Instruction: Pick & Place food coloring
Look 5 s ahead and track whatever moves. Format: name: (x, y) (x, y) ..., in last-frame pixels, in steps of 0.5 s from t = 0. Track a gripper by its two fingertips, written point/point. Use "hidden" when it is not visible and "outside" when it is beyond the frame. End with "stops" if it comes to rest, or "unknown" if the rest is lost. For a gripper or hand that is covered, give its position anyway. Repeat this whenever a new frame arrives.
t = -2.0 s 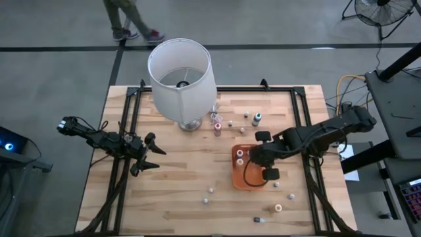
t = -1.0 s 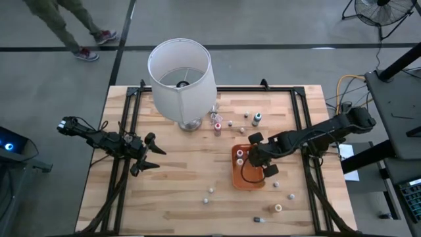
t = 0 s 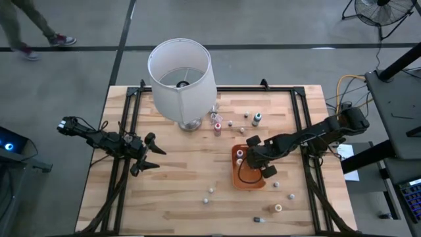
robot's right gripper: (253, 161)/(252, 159) (253, 162)/(251, 156) (253, 157)/(250, 149) (245, 145)/(246, 135) (238, 139)/(241, 126) (238, 124)/(242, 112) (241, 110)/(245, 99) (236, 117)/(238, 106) (235, 120)/(236, 110) (231, 118)/(232, 109) (230, 123)/(231, 114)

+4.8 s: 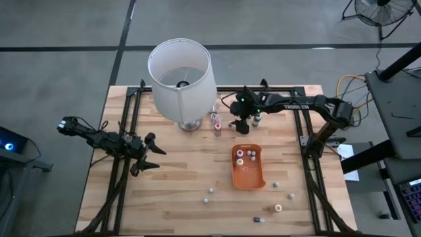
small purple food coloring bottle: (230, 124) (230, 124) (230, 124) (230, 124) (230, 124) (230, 124) (227, 126) (224, 130) (224, 134) (224, 138) (224, 139)
robot's right gripper: (231, 123)/(232, 114) (230, 125)/(230, 116) (230, 125)/(230, 117) (229, 127)/(229, 119) (230, 127)/(230, 121) (230, 125)/(230, 122) (230, 120)/(230, 120) (231, 121)/(231, 121) (235, 121)/(235, 121) (240, 132)/(239, 126) (240, 133)/(238, 126)

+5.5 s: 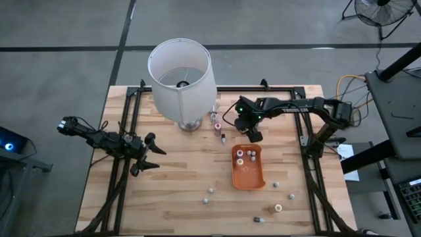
robot's right gripper: (242, 134)/(239, 127) (243, 134)/(240, 127) (242, 132)/(241, 129) (240, 128)/(240, 126) (241, 123)/(241, 121) (250, 126)/(249, 124) (258, 139)/(258, 137) (256, 159)/(256, 157) (257, 168)/(256, 166) (256, 168)/(255, 167) (253, 165)/(252, 163)

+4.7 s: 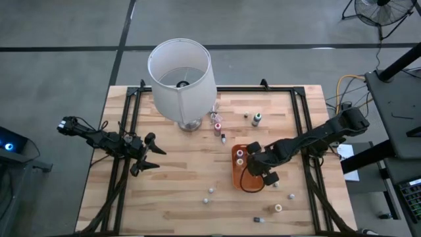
robot's right gripper: (254, 168)/(253, 167) (254, 165)/(252, 162) (257, 166)/(254, 159) (257, 163)/(254, 155) (260, 160)/(257, 148) (255, 140)/(254, 125) (251, 120)/(253, 106) (248, 111)/(252, 99) (247, 104)/(251, 93) (245, 108)/(249, 98) (243, 114)/(247, 104)

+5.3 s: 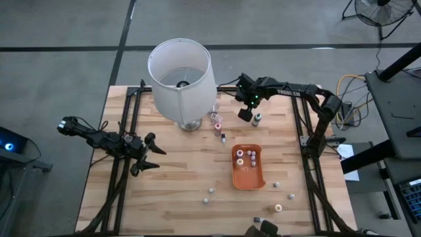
robot's right gripper: (242, 116)/(246, 106) (242, 117)/(246, 108) (243, 117)/(247, 109) (244, 116)/(246, 111) (246, 117)/(247, 113) (245, 116)/(246, 113) (247, 115)/(248, 114) (252, 103)/(252, 102) (264, 110)/(265, 109) (270, 134)/(270, 132) (261, 153)/(261, 150)

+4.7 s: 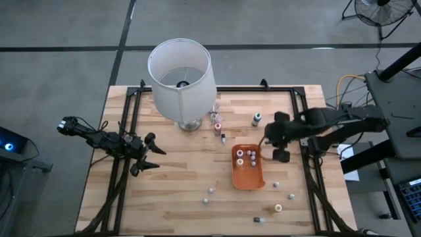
small green food coloring bottle: (267, 140) hidden hidden hidden hidden hidden hidden hidden (249, 160) stops
robot's right gripper: (268, 142)/(268, 140) (256, 157)/(256, 155) (248, 161)/(248, 159) (248, 158)/(248, 156) (248, 159)/(248, 157) (249, 161)/(249, 157) (247, 161)/(247, 155) (247, 154)/(247, 146) (251, 154)/(253, 143) (254, 161)/(256, 149) (260, 170)/(260, 157)

